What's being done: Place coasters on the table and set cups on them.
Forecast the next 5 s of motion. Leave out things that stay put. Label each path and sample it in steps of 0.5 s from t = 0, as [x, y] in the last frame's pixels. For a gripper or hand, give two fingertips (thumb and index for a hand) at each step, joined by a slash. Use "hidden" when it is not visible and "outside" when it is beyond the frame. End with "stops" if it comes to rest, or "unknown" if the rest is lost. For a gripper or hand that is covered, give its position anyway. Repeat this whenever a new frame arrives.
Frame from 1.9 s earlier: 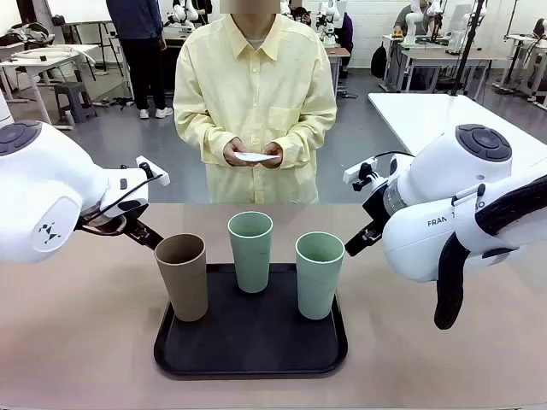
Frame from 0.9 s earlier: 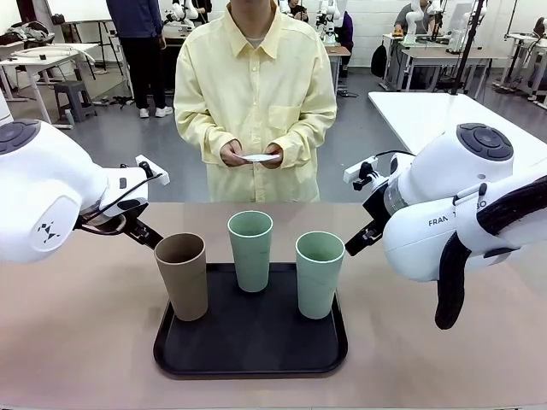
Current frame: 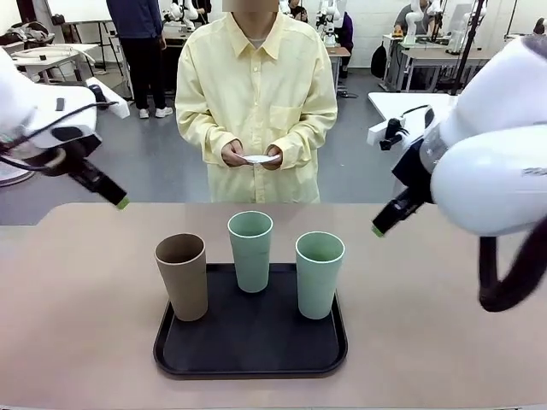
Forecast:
white paper coaster: [257, 159] [258, 158] [256, 159] [258, 160] [258, 160] [256, 159] [256, 159] [256, 160] [228, 169] [190, 189] [136, 225]
white paper coaster: [261, 159] [262, 159] [260, 159] [261, 160] [261, 160] [260, 159] [260, 160] [260, 161] [264, 163] [269, 163] [273, 160]
white paper coaster: [260, 159] [261, 159] [259, 160] [260, 161] [260, 160] [259, 160] [259, 160] [259, 161] [263, 163] [268, 163] [272, 161]
hand on the left: [244, 155]/[250, 162] [244, 155]/[250, 162] [243, 156]/[250, 162] [243, 157]/[250, 164] [243, 157]/[250, 163] [243, 156]/[250, 163] [242, 156]/[250, 163] [242, 158]/[250, 164] [216, 167]/[223, 173] [180, 186]/[183, 190] [129, 219]/[122, 217]
hand on the right: [268, 155]/[262, 163] [268, 154]/[262, 163] [268, 155]/[262, 164] [268, 155]/[262, 165] [267, 155]/[262, 165] [267, 155]/[262, 165] [267, 155]/[262, 165] [267, 156]/[261, 166] [273, 159]/[266, 167] [278, 160]/[271, 167] [282, 157]/[275, 165]
robot's left gripper: [123, 206]/[91, 183] [80, 261]/[50, 235] [80, 238]/[59, 226] [42, 188]/[47, 215] outside outside [24, 158]/[30, 204] stops
robot's right gripper: [410, 210]/[378, 232] [437, 252]/[405, 283] [436, 234]/[407, 248] [484, 219]/[490, 202] [528, 257]/outside outside outside stops

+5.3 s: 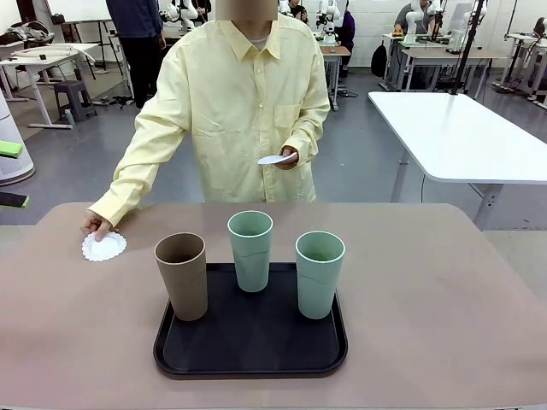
white paper coaster: [276, 159] [266, 161] [250, 163] [242, 163] [240, 163] [248, 165] [255, 167] [256, 167] stops
white paper coaster: [275, 160] [265, 161] [249, 163] [241, 163] [239, 164] [247, 165] [254, 167] stops
hand on the left: [98, 239]/[86, 234] [154, 206]/[148, 209] [216, 169]/[216, 177] [232, 161]/[233, 169] [230, 161]/[232, 169] [237, 163]/[239, 170] [242, 163]/[245, 171] stops
hand on the right: [285, 155]/[278, 163] [274, 158]/[268, 166] [258, 159]/[252, 167] [249, 160]/[243, 167] [248, 160]/[242, 167] [257, 162]/[252, 170] [264, 163]/[260, 171] [267, 163]/[263, 171] stops
robot's left gripper: [20, 156]/[27, 203] [20, 156]/[27, 203] [20, 156]/[27, 203] [23, 174]/[27, 190] [54, 237]/[57, 215] [59, 241]/[63, 217] [85, 240]/[94, 209] [107, 249]/[123, 219] [119, 264]/[138, 235] [111, 263]/[131, 235] [107, 276]/[128, 246]

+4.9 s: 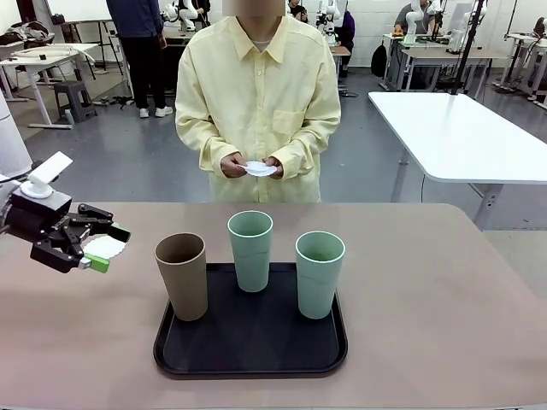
brown cup: [183, 276] [183, 276] [183, 276] [183, 276] [183, 276] [185, 277] [188, 279] [190, 282] [186, 272] [155, 231] [110, 188]
robot's left gripper: [108, 270]/[129, 241] [118, 290]/[138, 256] [136, 291]/[153, 259] [152, 294]/[169, 263] [165, 296]/[182, 265] [172, 298]/[190, 269] [180, 306]/[200, 275] [195, 309]/[206, 290] [189, 309]/[206, 282] [149, 253]/[171, 227] [125, 230]/[150, 206]

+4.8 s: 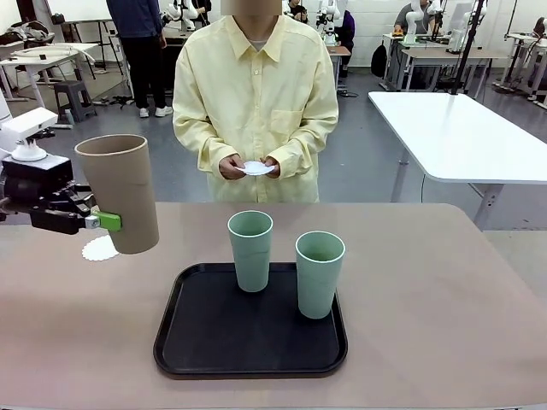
brown cup: [121, 191] [95, 183] [48, 170] [29, 150] [40, 148] [47, 156] [59, 170] [74, 191] [82, 205] [87, 214] [90, 214]
robot's left gripper: [122, 225]/[147, 203] [116, 225]/[139, 202] [53, 197]/[68, 179] [40, 172]/[43, 157] [55, 171]/[54, 157] [52, 171]/[51, 158] [71, 191]/[71, 178] [85, 213]/[88, 197] [91, 226]/[94, 210] [95, 233]/[98, 218] [98, 233]/[102, 218]

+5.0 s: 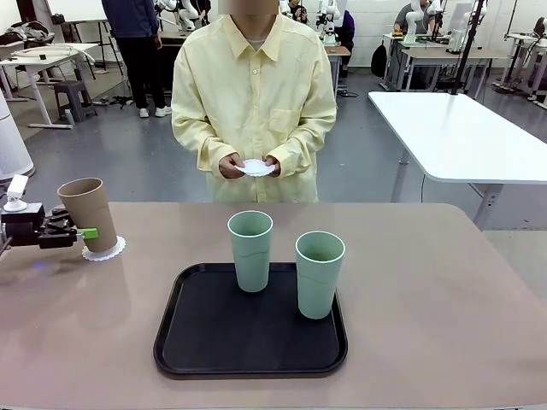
robot's left gripper: [98, 233]/[102, 218] [100, 239]/[104, 223] [98, 245]/[103, 225] [96, 247]/[100, 227] [85, 256]/[90, 234] [55, 232]/[56, 209] [37, 216]/[37, 188] [22, 225]/[27, 189] [20, 231]/[27, 194] [19, 229]/[26, 192] [5, 218]/outside

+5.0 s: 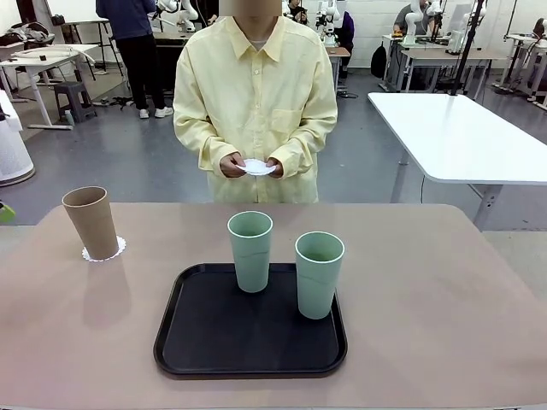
white paper coaster: [257, 167] [257, 168] [257, 169] [258, 169] [259, 169] [259, 171] [294, 189] [354, 217] [413, 246] stops
white paper coaster: [256, 167] [256, 168] [255, 168] [255, 168] [255, 169] [254, 170] [252, 170] [249, 170] [247, 169] [249, 168] [234, 170]
hand on the left: [244, 165]/[247, 173] [244, 165]/[247, 173] [244, 165]/[247, 173] [244, 166]/[247, 173] [244, 167]/[247, 174] [243, 168]/[247, 175] [242, 169]/[245, 176] [240, 168]/[244, 175] [238, 167]/[243, 174] [238, 167]/[244, 173] [226, 168]/[232, 175]
hand on the right: [268, 165]/[264, 173] [267, 165]/[264, 173] [267, 166]/[265, 173] [268, 166]/[265, 173] [268, 167]/[266, 174] [269, 168]/[268, 174] [301, 183]/[303, 187] [354, 207]/[360, 208] [408, 231]/[417, 230] [275, 167]/[263, 188] [244, 169]/[239, 175]
robot's left gripper: [5, 218]/outside outside outside outside outside outside stops
robot's right gripper: outside outside outside outside outside outside outside outside outside outside [533, 244]/[542, 232]

